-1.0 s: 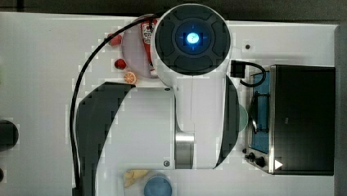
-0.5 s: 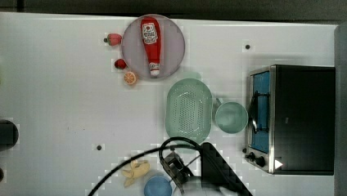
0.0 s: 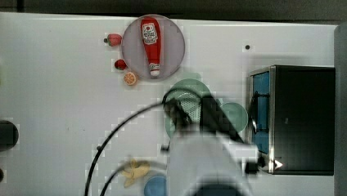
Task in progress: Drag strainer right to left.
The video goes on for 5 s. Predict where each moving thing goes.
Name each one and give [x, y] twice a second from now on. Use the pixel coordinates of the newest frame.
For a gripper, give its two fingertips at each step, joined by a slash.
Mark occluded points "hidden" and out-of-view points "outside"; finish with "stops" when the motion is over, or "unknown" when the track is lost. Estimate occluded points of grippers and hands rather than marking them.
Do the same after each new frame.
green oval strainer: [189, 111] [189, 111] [189, 111] [188, 111] [179, 111] [161, 114] [142, 117] [119, 118] [101, 117] [86, 114] [76, 113]
gripper: [199, 141]/[178, 109] [188, 130]/[182, 105] [185, 130]/[182, 108] [173, 131]/[172, 110] [163, 131]/[161, 109] [145, 130]/[145, 108] [123, 135]/[124, 113] [101, 133]/[102, 112] [84, 132]/[85, 111] [71, 133]/[72, 111] [66, 130]/[67, 108]

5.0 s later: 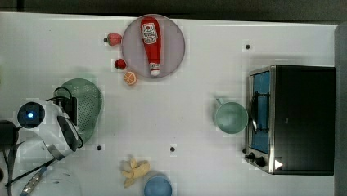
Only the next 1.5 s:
gripper: [66, 130]/[67, 108] [72, 135]/[71, 114] [73, 118]/[64, 92] [183, 112]/[167, 76]

